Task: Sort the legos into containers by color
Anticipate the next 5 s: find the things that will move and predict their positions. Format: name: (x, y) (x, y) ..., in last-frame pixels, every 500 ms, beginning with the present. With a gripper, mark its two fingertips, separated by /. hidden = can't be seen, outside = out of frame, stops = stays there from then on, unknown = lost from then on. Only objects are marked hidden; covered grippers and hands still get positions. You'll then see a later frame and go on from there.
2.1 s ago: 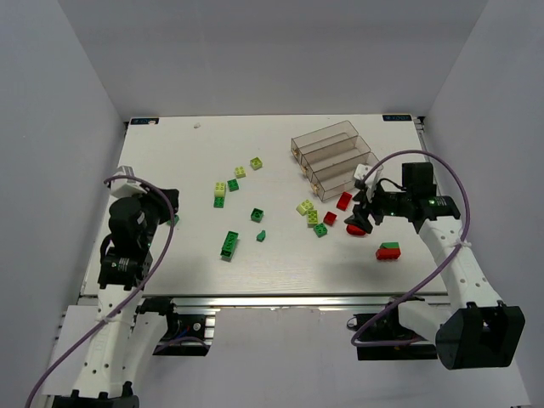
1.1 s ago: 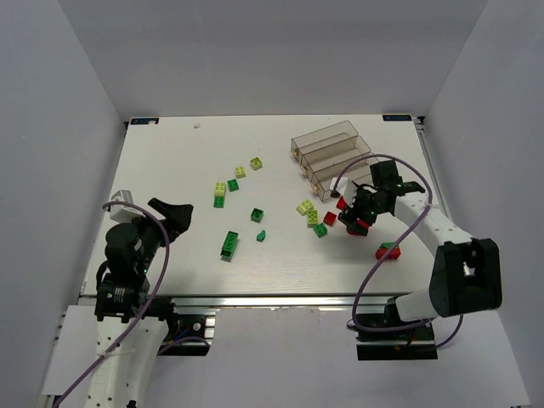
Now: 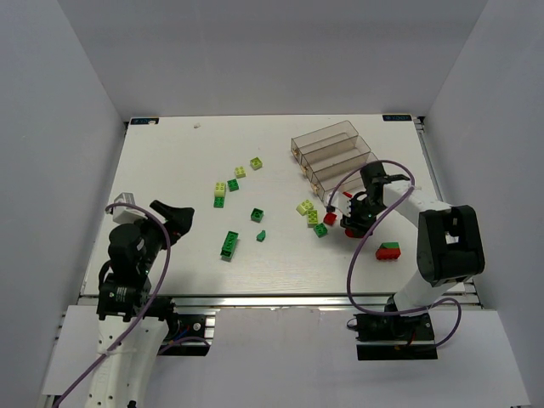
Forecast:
red rounded brick with flower print: (355, 231) (357, 199) (361, 157) (368, 150) (370, 152) (366, 157) (360, 166) (354, 174) stops
left gripper: (152, 203)/(193, 210) (154, 202)/(196, 209) (156, 201)/(198, 207) (156, 202)/(198, 208) (157, 202)/(199, 209) (196, 202)/(231, 209) (260, 202)/(283, 208) (324, 202)/(336, 207) (328, 212)/(343, 216) (325, 218)/(344, 222) (324, 220)/(340, 226)
right gripper: (343, 226)/(364, 235) (350, 192)/(363, 207) (358, 148)/(363, 171) (365, 137)/(367, 164) (365, 137)/(367, 164) (366, 145)/(372, 169) (368, 158)/(380, 176) (369, 171)/(388, 183) (372, 176)/(392, 187) stops

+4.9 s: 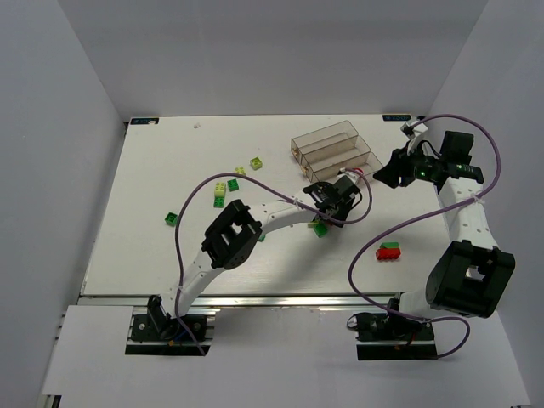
small red square brick: (330, 218) hidden hidden hidden hidden hidden (329, 188) stops
left gripper: (324, 220)/(342, 226) (326, 216)/(337, 220) (326, 190)/(337, 193) (326, 171)/(337, 173) (326, 171)/(337, 173) (323, 176)/(336, 178) (311, 175)/(326, 181) (283, 164)/(298, 193) (257, 182)/(281, 208) (256, 182)/(281, 207) (254, 183)/(286, 207)
right gripper: (374, 177)/(394, 188) (374, 177)/(394, 188) (374, 177)/(394, 188) (373, 179)/(393, 190) (371, 182)/(392, 192) (371, 189)/(392, 198) (375, 209)/(397, 217) (390, 233)/(413, 244) (389, 244)/(415, 251) (383, 250)/(409, 257) (380, 248)/(395, 258)

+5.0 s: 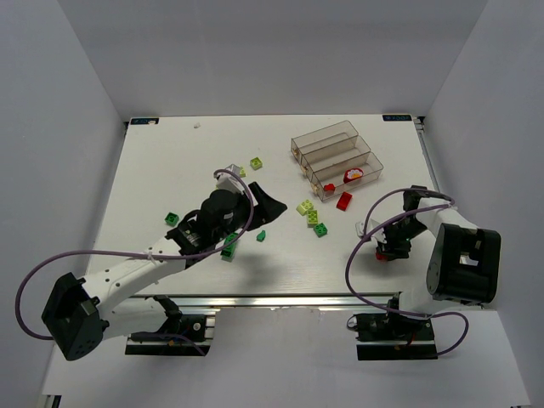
long red brick: (388, 253) (373, 229) (333, 221) (317, 219) (314, 220) (311, 224) (310, 227) (309, 229) (285, 237) (285, 252) (287, 252)
green sloped brick: hidden (374, 221) (335, 214) (319, 212) (317, 213) (315, 216) (314, 219) (312, 221) (287, 229) (290, 247) (293, 246)
left gripper: (254, 183)/(286, 207) (257, 182)/(296, 207) (272, 185)/(307, 212) (282, 188)/(315, 217) (285, 189)/(318, 219) (287, 190)/(317, 221) (291, 200)/(314, 224) (295, 211)/(310, 227) (273, 226)/(283, 238) (278, 244)/(283, 256) (281, 243)/(286, 256)
right gripper: (380, 248)/(394, 258) (368, 223)/(380, 235) (330, 213)/(337, 227) (316, 210)/(321, 225) (315, 211)/(320, 226) (314, 213)/(320, 229) (318, 214)/(322, 233) (322, 214)/(324, 238) (310, 220)/(316, 247) (292, 222)/(301, 247) (288, 233)/(299, 255)

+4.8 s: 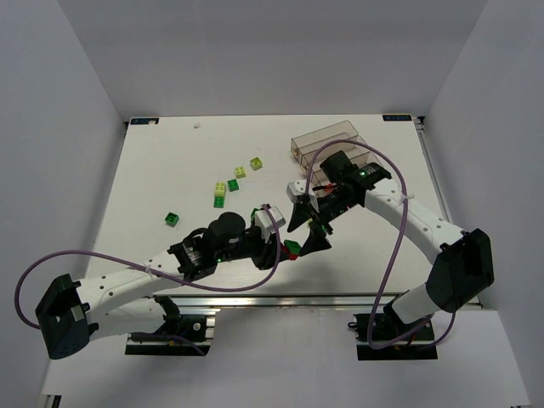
long red brick: (287, 252) (287, 250) (288, 249) (289, 249) (286, 244) (287, 236) (290, 227) (293, 221) (307, 199) (326, 183) (335, 178)
green sloped brick: (292, 247) (293, 244) (294, 243) (295, 242) (311, 202) (320, 178) hidden (329, 161) (329, 163) hidden hidden
left gripper: (280, 244)/(286, 257) (281, 242)/(286, 255) (281, 242)/(287, 255) (281, 241)/(287, 254) (279, 238)/(285, 249) (279, 230)/(286, 241) (282, 220)/(290, 231) (285, 214)/(292, 225) (299, 190)/(306, 202) (321, 172)/(327, 183) (332, 168)/(337, 178)
right gripper: (288, 231)/(300, 255) (287, 238)/(298, 254) (289, 237)/(298, 251) (291, 236)/(298, 248) (308, 196)/(315, 210) (321, 162)/(327, 174) (322, 149)/(330, 157) (320, 153)/(335, 159) (337, 146)/(355, 153) (351, 157)/(372, 168) (352, 181)/(374, 191)

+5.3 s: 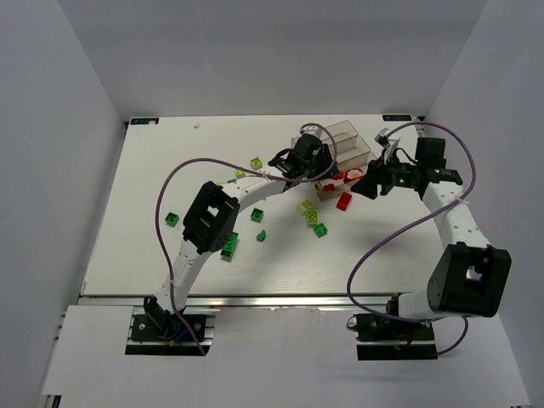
red rectangular brick: (344, 201) (344, 201) (344, 201) (344, 201) (344, 201) (345, 201) (345, 190) (343, 171) (348, 159) (360, 160) (365, 165)
left gripper: (333, 166)/(337, 175) (280, 168)/(293, 181) (226, 171)/(250, 188) (204, 183)/(233, 199) (191, 195)/(223, 207) (191, 195)/(223, 207) (189, 197)/(222, 208) (187, 200)/(221, 210) (187, 201)/(221, 211) (189, 201)/(222, 212) (207, 200)/(231, 221)
right gripper: (351, 189)/(374, 198) (345, 192)/(365, 198) (338, 196)/(356, 198) (336, 199)/(354, 203) (335, 203)/(354, 207) (338, 204)/(354, 208) (340, 195)/(353, 202) (342, 178)/(350, 189) (346, 166)/(355, 175) (356, 164)/(363, 173) (351, 168)/(367, 178)

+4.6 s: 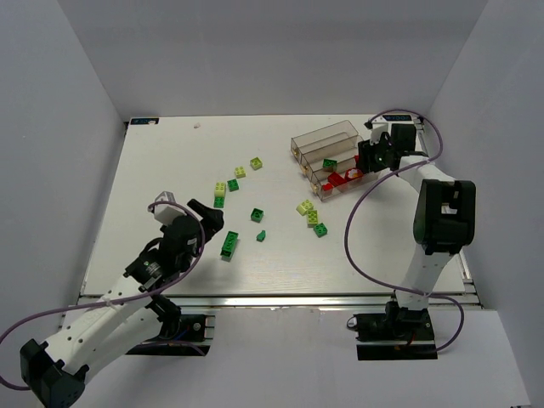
red rectangular brick: (361, 160) (365, 166) (367, 169) hidden hidden hidden hidden hidden hidden (367, 169) (367, 169)
long green brick: (230, 245) (230, 245) (230, 245) (230, 245) (230, 245) (230, 245) (230, 245) (230, 245) (233, 241) (250, 229) (277, 216)
left gripper: (190, 201)/(223, 212) (209, 200)/(233, 223) (224, 211)/(241, 228) (223, 230)/(245, 233) (212, 238)/(243, 244) (211, 240)/(242, 247) (214, 239)/(242, 246) (220, 234)/(243, 240) (224, 231)/(244, 236) (242, 220)/(257, 220) (271, 207)/(282, 199)
right gripper: (358, 164)/(365, 173) (350, 169)/(367, 179) (341, 184)/(366, 193) (335, 200)/(362, 206) (333, 201)/(360, 207) (333, 202)/(360, 208) (332, 203)/(360, 209) (332, 203)/(360, 209) (331, 201)/(347, 212) (320, 199)/(319, 217) (302, 205)/(303, 216)

